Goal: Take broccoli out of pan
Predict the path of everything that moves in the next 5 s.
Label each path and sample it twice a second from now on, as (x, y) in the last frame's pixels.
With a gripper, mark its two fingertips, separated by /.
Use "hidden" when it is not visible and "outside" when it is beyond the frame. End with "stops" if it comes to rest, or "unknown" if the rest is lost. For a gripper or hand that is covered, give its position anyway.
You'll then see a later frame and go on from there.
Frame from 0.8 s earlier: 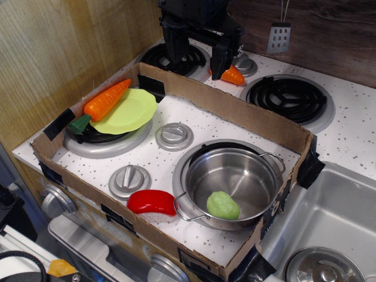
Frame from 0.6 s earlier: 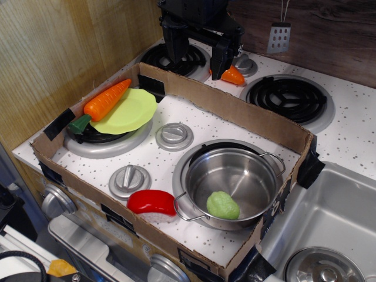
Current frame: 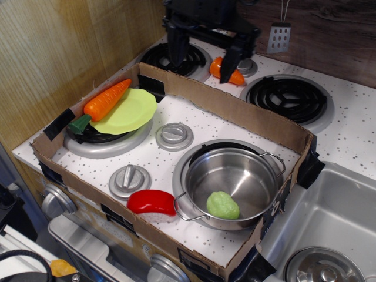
green toy broccoli: (223, 206) (223, 206) (223, 206) (223, 206) (223, 206) (223, 206) (224, 209) (232, 211) (222, 179) (206, 138) (190, 98)
black robot gripper: (177, 65)/(223, 82) (184, 114)/(239, 114) (201, 148)/(258, 144) (214, 174)/(271, 168) (206, 186)/(263, 181) (197, 194)/(252, 190) (201, 209)/(255, 200) (213, 220)/(256, 211) (205, 188)/(242, 182) (189, 147)/(225, 143) (174, 105)/(208, 105)

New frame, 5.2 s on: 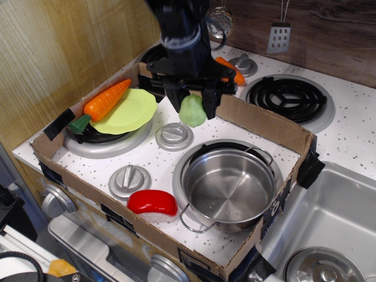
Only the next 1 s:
green toy broccoli: (193, 110) (191, 100) (194, 93)
black robot gripper: (179, 112)/(210, 119) (180, 99)/(207, 108) (184, 92)/(208, 101)

